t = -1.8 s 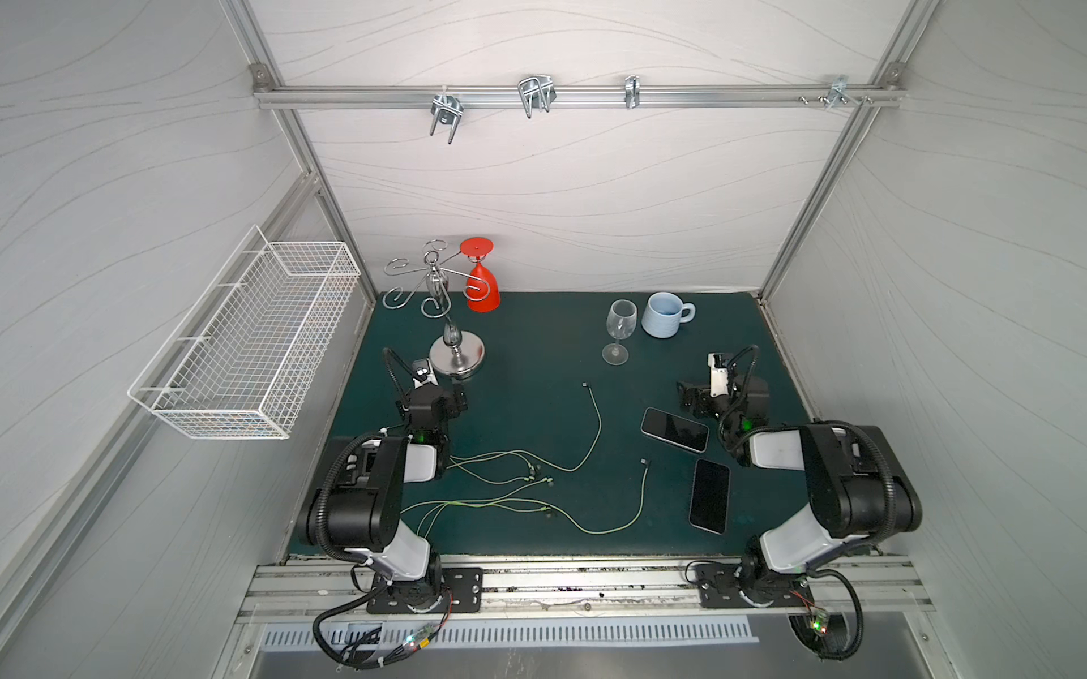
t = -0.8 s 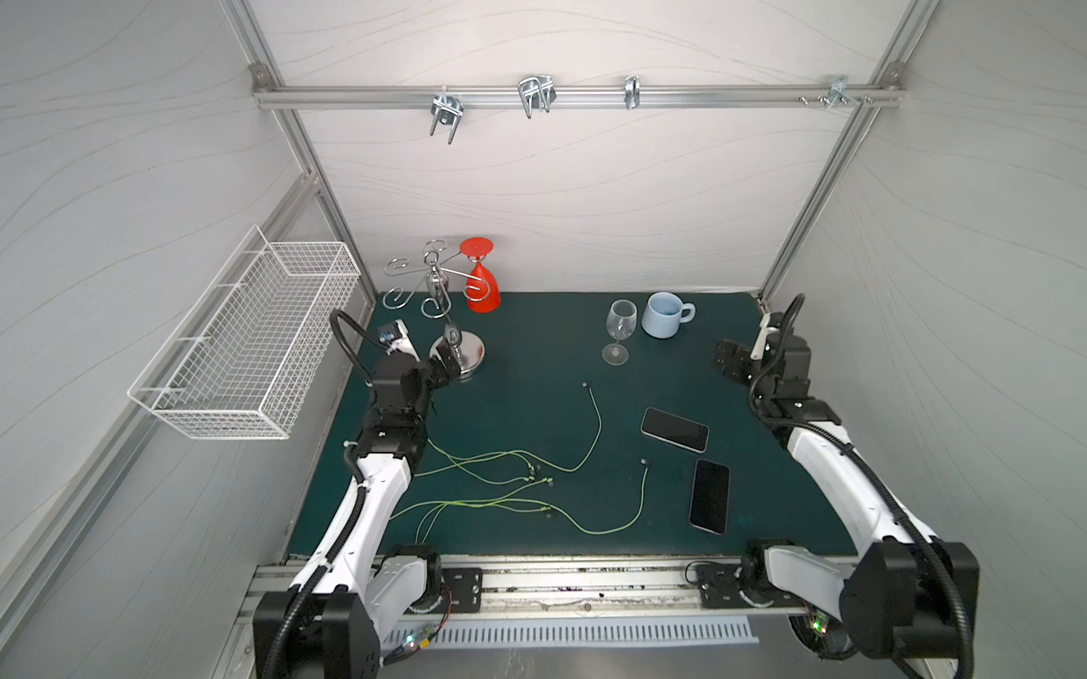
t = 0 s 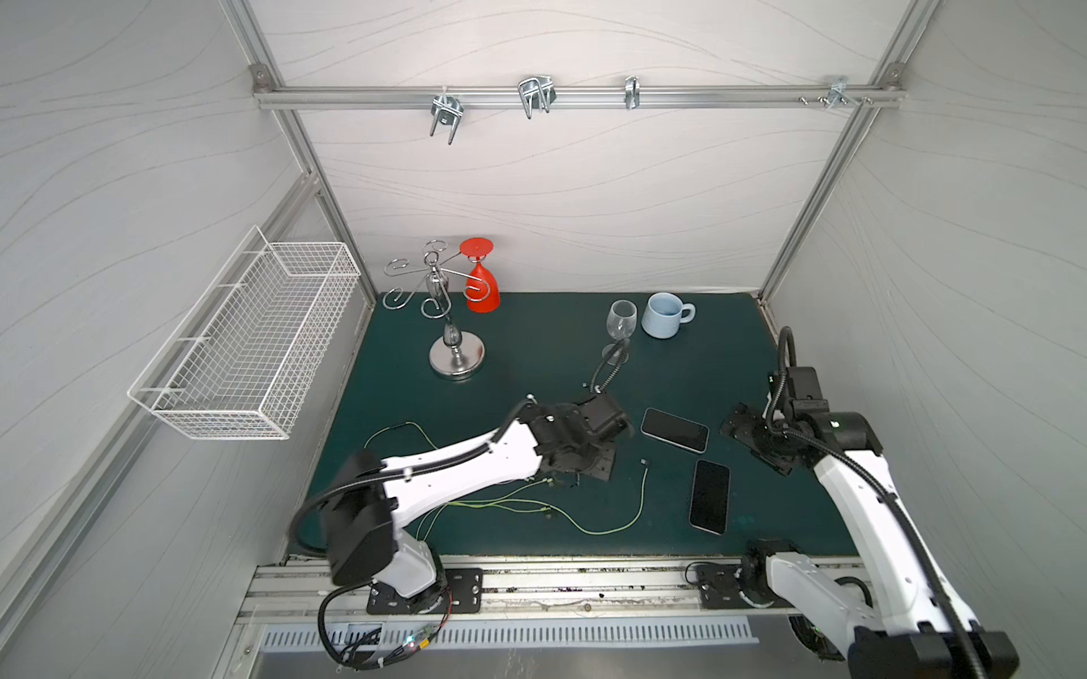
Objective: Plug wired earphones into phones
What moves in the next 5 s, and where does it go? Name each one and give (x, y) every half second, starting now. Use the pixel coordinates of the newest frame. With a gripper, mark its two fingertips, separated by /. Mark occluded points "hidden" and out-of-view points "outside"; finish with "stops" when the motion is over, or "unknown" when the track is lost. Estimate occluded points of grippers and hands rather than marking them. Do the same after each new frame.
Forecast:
left gripper: (576, 484)/(571, 470) (635, 489)/(623, 478) (643, 478)/(633, 470) (639, 472)/(634, 467) (627, 456)/(623, 451) (614, 452)/(611, 446) (606, 456)/(605, 451) (606, 458)/(605, 452) (606, 457)/(605, 452) (599, 454)/(597, 445) (581, 452)/(579, 434)
right gripper: (722, 431)/(734, 409) (730, 450)/(743, 430) (732, 456)/(746, 435) (732, 454)/(746, 434) (727, 443)/(729, 422) (690, 446)/(687, 421) (644, 455)/(640, 425) (620, 452)/(614, 424) (610, 446)/(607, 433) (608, 446)/(608, 441) (614, 448)/(614, 444)

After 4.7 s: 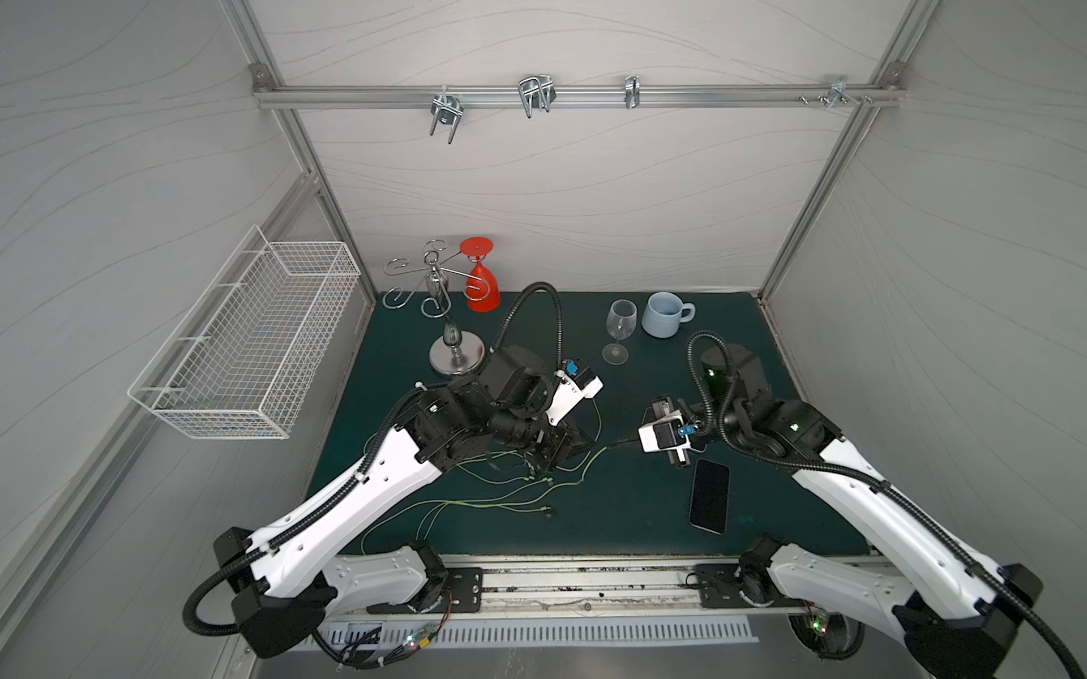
right gripper: (608, 446)/(608, 443) (616, 448)/(616, 445) (613, 450)/(613, 447) (610, 451)/(610, 448) (607, 453)/(607, 448) (615, 461)/(610, 446) (662, 457)/(656, 437) (696, 470)/(690, 449) (720, 493)/(694, 467) (728, 502)/(691, 480) (696, 502)/(665, 473)

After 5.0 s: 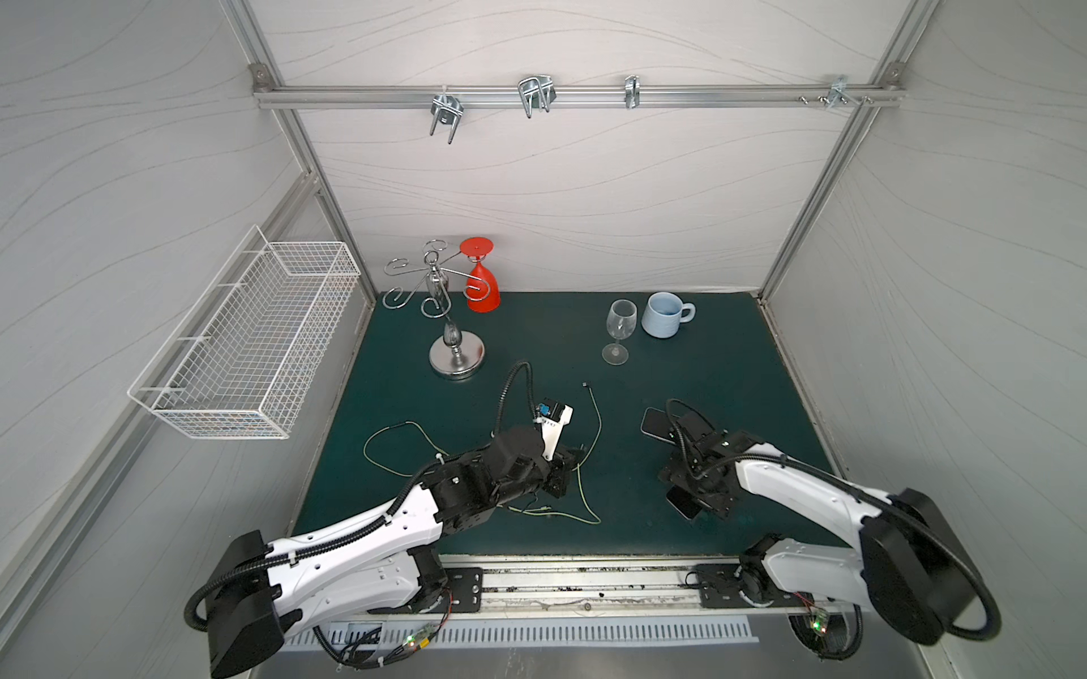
black smartphone: (701, 487) (676, 460) (676, 460) (676, 460) (676, 460) (678, 460) (677, 462) (675, 462) (670, 439) (664, 437) (661, 435)
left gripper: (583, 457)/(581, 452) (560, 446)/(559, 441) (566, 448)/(564, 443) (568, 452)/(566, 447) (572, 454)/(570, 449) (574, 457)/(572, 452) (575, 458)/(573, 453) (582, 452)/(581, 447) (607, 432)/(605, 426) (616, 421)/(614, 416) (618, 417)/(616, 412)
right gripper: (701, 506)/(669, 475) (618, 450)/(613, 433) (664, 462)/(669, 440) (670, 469)/(678, 443) (673, 474)/(683, 445) (673, 474)/(683, 445) (673, 476)/(683, 447) (672, 475)/(681, 447) (668, 456)/(680, 424) stops

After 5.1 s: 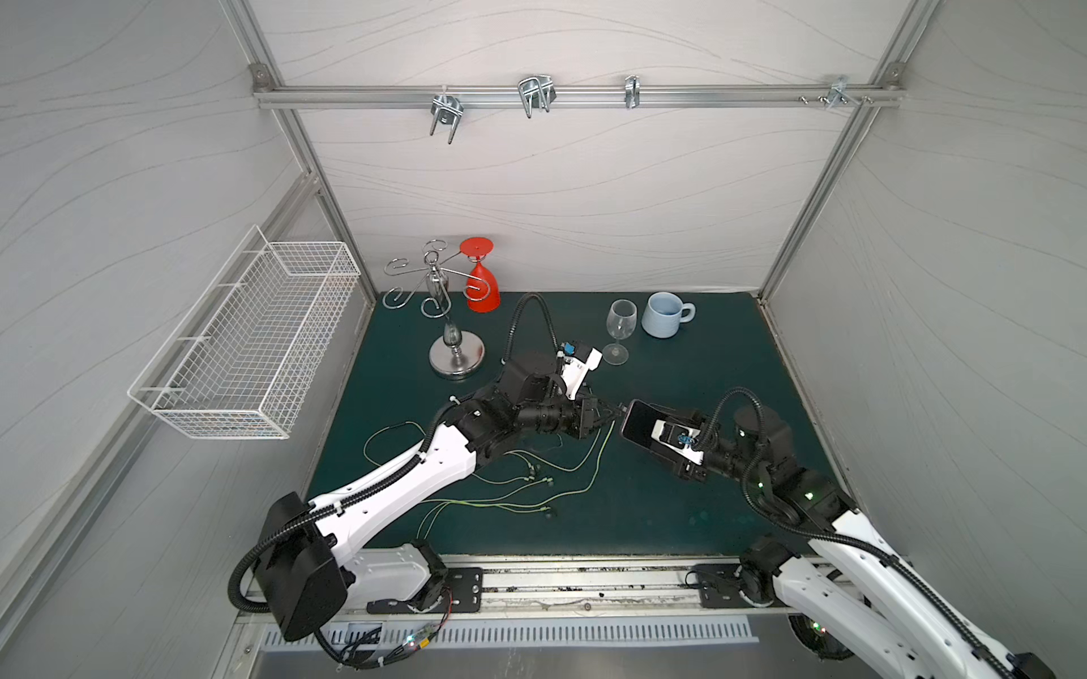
black smartphone: (661, 435) (659, 429) (658, 428) (656, 429) (656, 429) (657, 429) (656, 431) (656, 431) (661, 438) (675, 458) (684, 483)
left gripper: (618, 416)/(617, 411) (618, 416)/(617, 411) (616, 416)/(614, 411) (615, 417)/(613, 412) (615, 418)/(613, 412) (615, 418)/(613, 412) (615, 419)/(613, 414) (615, 421)/(613, 414) (604, 427)/(603, 415) (575, 435)/(578, 419) (549, 444)/(556, 425)
right gripper: (661, 455)/(676, 419) (659, 450)/(674, 416) (658, 449)/(673, 415) (656, 450)/(671, 416) (656, 450)/(671, 416) (657, 450)/(672, 416) (656, 451)/(671, 417) (656, 452)/(670, 417) (662, 458)/(674, 423) (676, 476)/(686, 444) (682, 499)/(692, 469)

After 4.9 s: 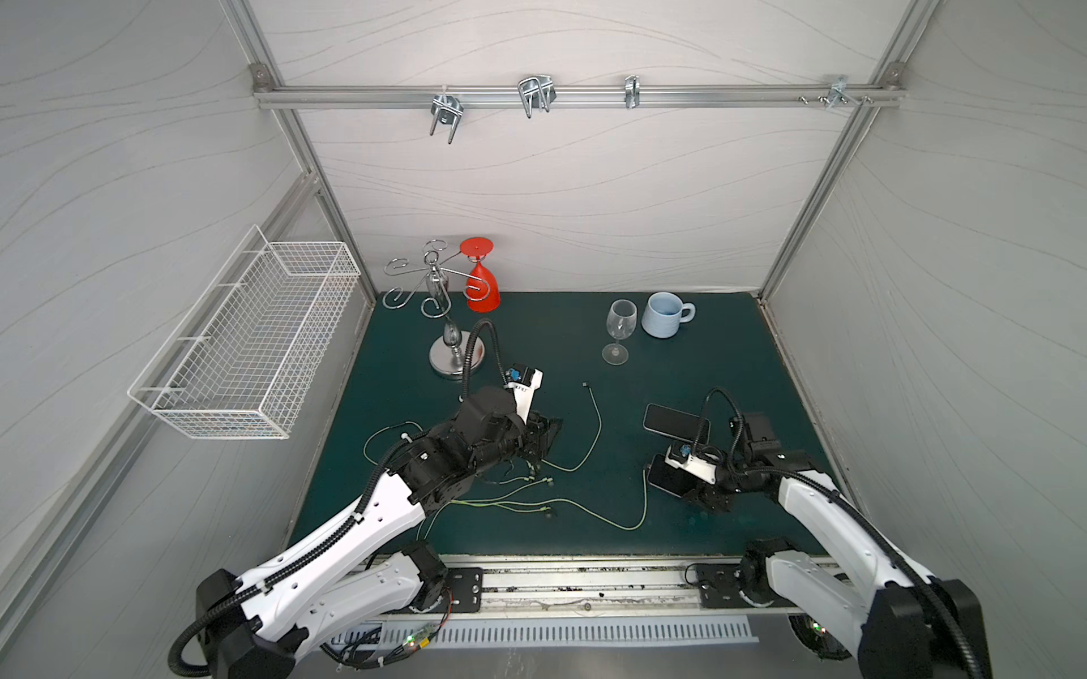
left gripper: (552, 441)/(559, 423) (538, 455)/(545, 433) (551, 443)/(552, 425) (576, 429)/(567, 418) (598, 407)/(588, 401) (594, 402)/(589, 399) (583, 411)/(578, 406) (572, 421)/(567, 413) (574, 423)/(568, 415) (595, 414)/(586, 407) (601, 407)/(594, 402)
right gripper: (683, 497)/(693, 469) (679, 506)/(690, 472) (691, 473)/(687, 446) (701, 436)/(691, 411) (735, 441)/(729, 407) (729, 446)/(724, 416) (724, 450)/(718, 419) stops

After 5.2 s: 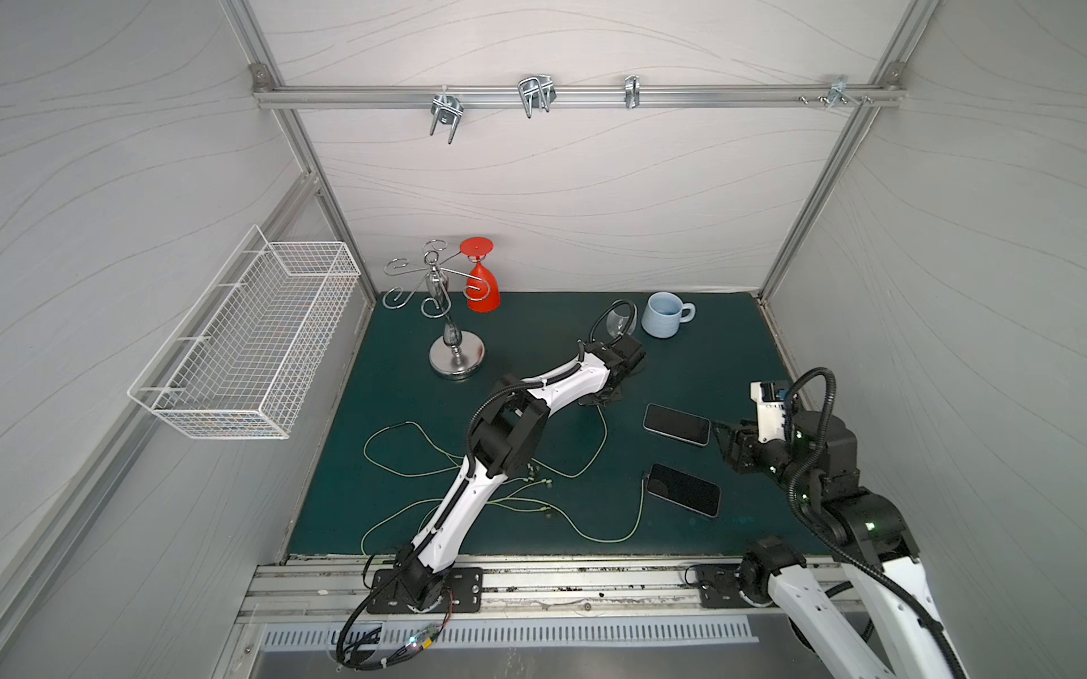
left gripper: (600, 404)/(594, 401) (596, 410)/(591, 405) (592, 415)/(587, 410) (593, 421)/(583, 416) (593, 441)/(581, 433) (592, 451)/(581, 442) (588, 450)/(580, 443) (580, 452)/(573, 443) (593, 451)/(581, 442) stops

